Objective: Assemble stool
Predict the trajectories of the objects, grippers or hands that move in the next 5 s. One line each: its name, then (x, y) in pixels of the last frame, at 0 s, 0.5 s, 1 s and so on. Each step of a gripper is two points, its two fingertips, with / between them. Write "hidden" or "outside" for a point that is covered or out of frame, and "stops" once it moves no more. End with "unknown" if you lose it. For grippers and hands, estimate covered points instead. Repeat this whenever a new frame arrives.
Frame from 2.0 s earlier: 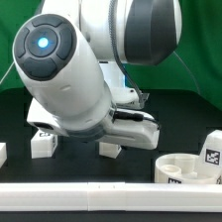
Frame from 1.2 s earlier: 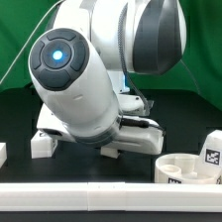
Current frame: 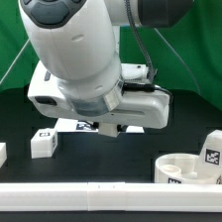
white stool leg: (110, 124) (115, 122) (120, 120) (123, 129) (134, 134) (150, 132) (163, 129) (170, 131) (178, 136) (180, 137) (178, 139)
gripper: (100, 127)/(118, 128) (104, 128)/(124, 128) (109, 119)/(130, 119) (113, 121)/(137, 121) (118, 122)/(142, 123) (129, 121)/(153, 122) (155, 114)/(178, 115) (166, 119)/(188, 121) (171, 121)/(192, 123) (177, 120)/(197, 122) (169, 123)/(190, 126)

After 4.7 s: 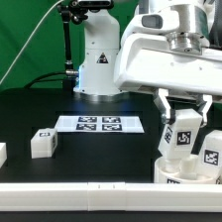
white stool leg: (180, 138) (176, 139) (172, 142) (170, 145) stops
round white stool seat: (188, 174) (186, 174) (184, 173) stops
white stool leg: (213, 156) (211, 156) (209, 155) stops
gripper: (174, 121)/(195, 124) (169, 125)/(189, 127) (166, 128)/(187, 130) (163, 131)/(184, 134) (156, 126)/(195, 131) (150, 112)/(192, 115) (151, 117)/(193, 119) (164, 117)/(205, 115) (159, 118)/(199, 115) (162, 120)/(191, 114) (162, 127)/(175, 118)

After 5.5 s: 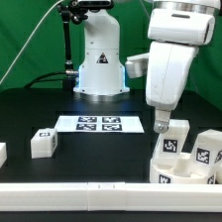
white stool leg: (171, 145) (169, 145) (164, 145) (160, 145) (158, 146) (157, 146) (159, 146) (165, 145) (166, 144) (163, 144) (162, 145)
round white stool seat: (183, 172) (182, 172) (178, 173) (176, 174) (175, 174) (178, 175) (183, 175) (188, 175) stops
white stool leg: (207, 155) (206, 155) (201, 157) (198, 158) (198, 158) (200, 159) (205, 160) (209, 160) (207, 160) stops
gripper: (162, 130)/(167, 119) (160, 128)/(164, 123) (151, 127)/(163, 123) (148, 126)/(167, 125) (147, 125)/(169, 127) (150, 125)/(172, 129) (159, 125)/(174, 129) (172, 124)/(181, 129) (178, 124)/(178, 130) (176, 118)/(180, 127) (172, 109)/(192, 116)

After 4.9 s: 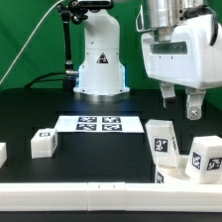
round white stool seat: (189, 175) (189, 175) (189, 175) (189, 175) (189, 175) (189, 175) (189, 175) (186, 175) (182, 175) (179, 174) (178, 174)
white stool leg: (206, 160) (206, 160) (206, 160) (206, 160) (206, 160) (206, 160) (206, 160) (203, 160) (200, 160) (197, 160) (196, 160)
gripper: (173, 109)/(191, 116) (163, 110)/(199, 115) (155, 114)/(199, 114) (151, 116)/(195, 113) (151, 119)/(187, 113) (153, 122)/(178, 116) (156, 130)/(177, 122) (160, 134)/(174, 129) (159, 133)/(173, 130) (149, 132)/(170, 131) (150, 131)/(172, 133)

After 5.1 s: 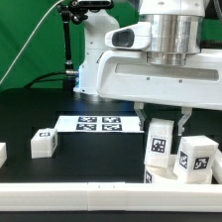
white stool leg: (159, 145) (159, 146) (163, 146) (168, 147) (172, 148) (174, 149) stops
round white stool seat: (178, 174) (178, 174) (182, 174) (186, 173) (187, 174) stops
white stool leg: (195, 160) (194, 160) (199, 158) (203, 157) (204, 159) (205, 160) stops
gripper: (150, 131)/(172, 133) (151, 131)/(171, 135) (157, 132)/(170, 136) (163, 132)/(167, 136) (169, 132)/(167, 137) (171, 125)/(171, 137) (168, 121)/(186, 129) (162, 124)/(197, 128) (161, 126)/(204, 127) (155, 131)/(199, 128) (160, 134)/(196, 128)

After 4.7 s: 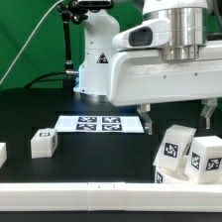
white stool leg: (174, 149) (174, 149) (174, 149) (173, 150) (170, 151) (167, 151) (163, 151) (162, 150) (163, 148) (165, 147) (166, 147)
white stool leg: (206, 161) (206, 161) (206, 161) (206, 161) (206, 160) (206, 160) (206, 160) (206, 159) (205, 158) (202, 160) (198, 162)
gripper: (157, 133)/(198, 128) (158, 136)/(189, 130) (157, 138)/(178, 132) (159, 136)/(175, 133) (155, 136)/(177, 135) (158, 135)/(180, 136) (159, 134)/(179, 137) (164, 133)/(178, 137) (171, 132)/(176, 136) (180, 132)/(174, 137) (183, 131)/(173, 137)

